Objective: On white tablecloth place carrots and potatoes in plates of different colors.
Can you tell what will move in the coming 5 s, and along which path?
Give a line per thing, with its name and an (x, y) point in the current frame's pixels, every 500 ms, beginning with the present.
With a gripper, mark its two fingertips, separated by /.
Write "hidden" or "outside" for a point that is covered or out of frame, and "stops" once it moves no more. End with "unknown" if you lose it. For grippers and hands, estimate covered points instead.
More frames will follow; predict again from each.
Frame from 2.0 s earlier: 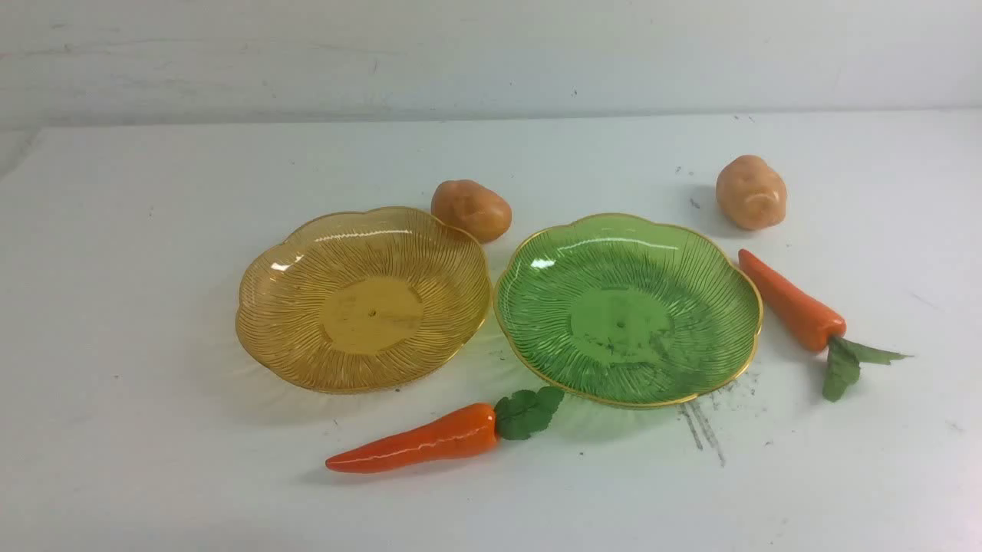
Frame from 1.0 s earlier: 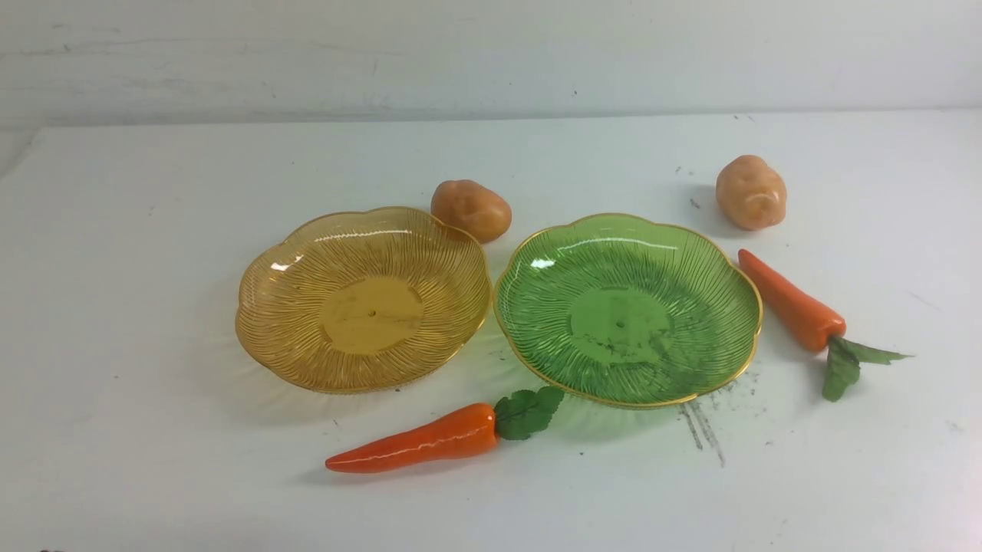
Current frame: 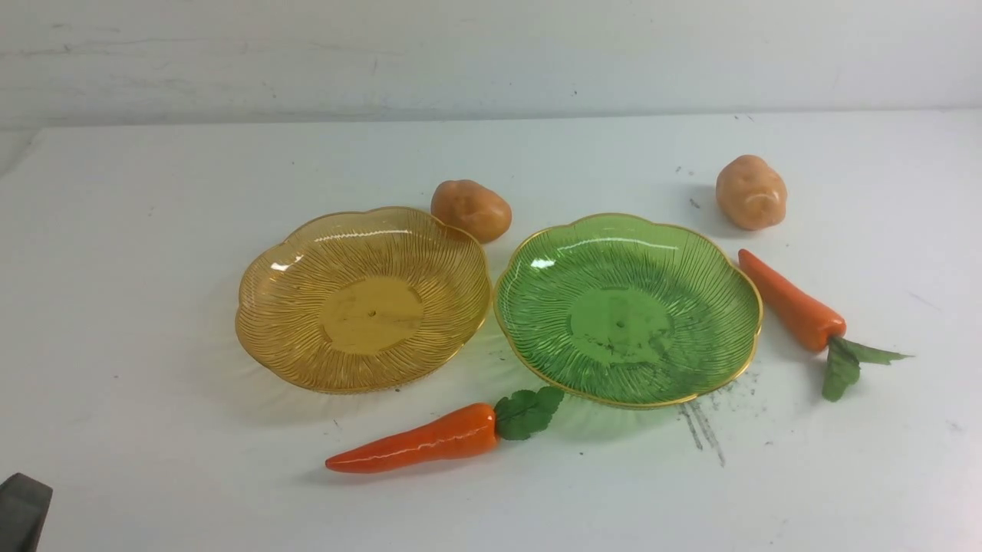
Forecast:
orange carrot with green leaves: (807, 314) (807, 314) (807, 314) (807, 314) (807, 314) (807, 314) (829, 261) (795, 230) (669, 292) (626, 316) (626, 316)
robot's left gripper: (31, 489)/(31, 489) (4, 477)/(4, 477) outside (184, 514)/(184, 514) (202, 463)/(202, 463) (223, 458)/(224, 458) (225, 469)/(225, 469) (226, 480)/(226, 480) (227, 501)/(227, 501) (226, 521)/(226, 521) (221, 543)/(221, 543)
robot's right gripper: outside outside outside outside (947, 232)/(960, 232) (797, 301)/(863, 288) (816, 314)/(855, 306) (725, 195)/(765, 199) (622, 284)/(659, 277) (650, 243)/(713, 226) (844, 73)/(845, 73)

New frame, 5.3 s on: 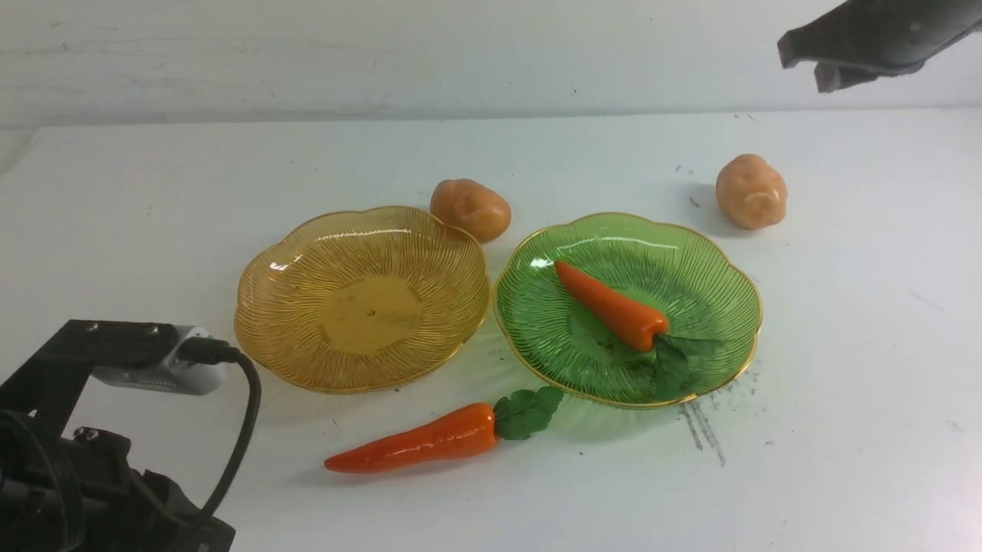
brown potato: (750, 192) (751, 191) (753, 190) (642, 157) (491, 162) (384, 296) (394, 327) (397, 329) stops
robot's left gripper: (220, 547)/(220, 547) outside outside outside (152, 527)/(153, 527) outside outside outside (200, 504)/(200, 504) (372, 455)/(372, 455) (455, 418)/(470, 442)
robot's right gripper: (821, 84)/(833, 82) (730, 159)/(797, 151) (723, 208)/(776, 204) (752, 124)/(815, 126) (440, 203)/(498, 188) (364, 324)/(421, 302) (367, 293)/(431, 259) (433, 282)/(434, 281) (495, 281)/(496, 280) (871, 237)/(872, 237) outside

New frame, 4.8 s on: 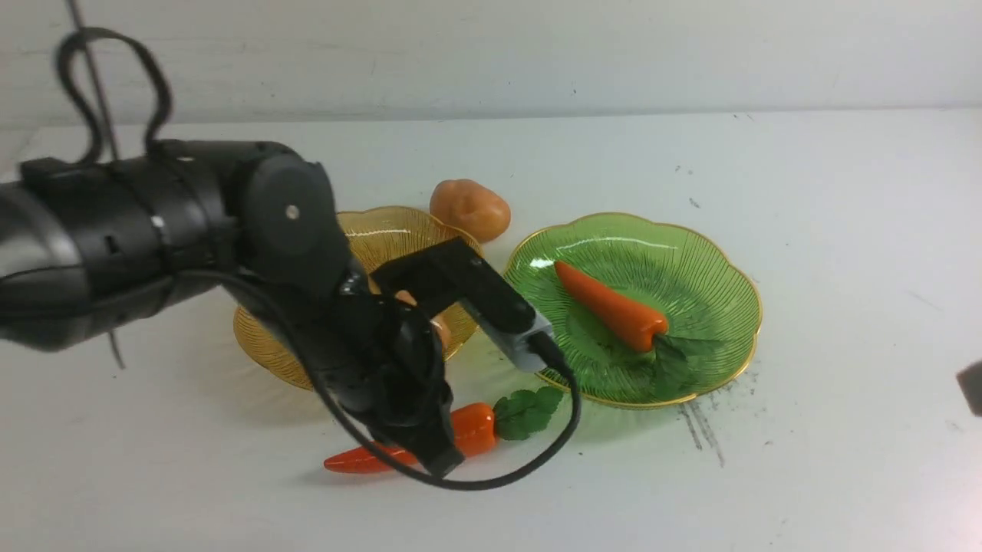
orange carrot with green leaves: (450, 434) (448, 437) (466, 437) (551, 334) (601, 247) (584, 262) (563, 262) stops
robot's left gripper: (437, 442)/(440, 447) (453, 418)/(486, 481) (453, 459)/(470, 492) (550, 340)/(575, 371) (609, 244)/(646, 268) (598, 193)/(655, 208) (472, 110)/(473, 110) (437, 118)/(437, 118) (465, 163)/(492, 155) (434, 186)/(494, 169) (436, 200)/(494, 185)
robot's right gripper: (974, 392)/(975, 391) outside outside outside outside outside outside outside outside outside outside

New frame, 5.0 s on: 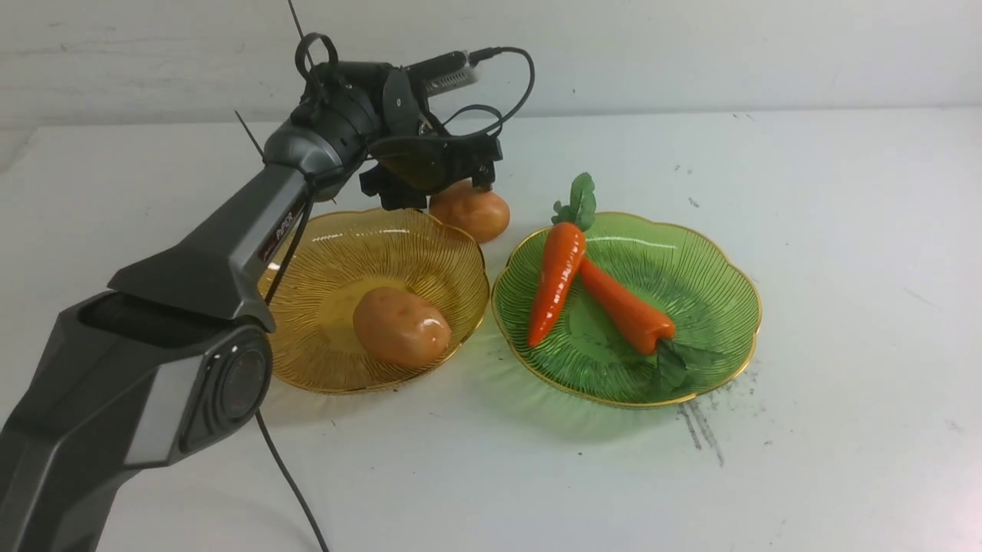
brown potato: (469, 212) (486, 213) (487, 196) (468, 163) (437, 146) (432, 197) (417, 235) (399, 266) stops
robot's left gripper: (435, 199)/(494, 184) (460, 198)/(516, 189) (465, 198)/(515, 189) (452, 147)/(506, 141) (401, 84)/(462, 87) (385, 171)/(444, 176) (388, 207)/(446, 213) (382, 148)/(426, 151) (212, 148)/(212, 148) outside outside

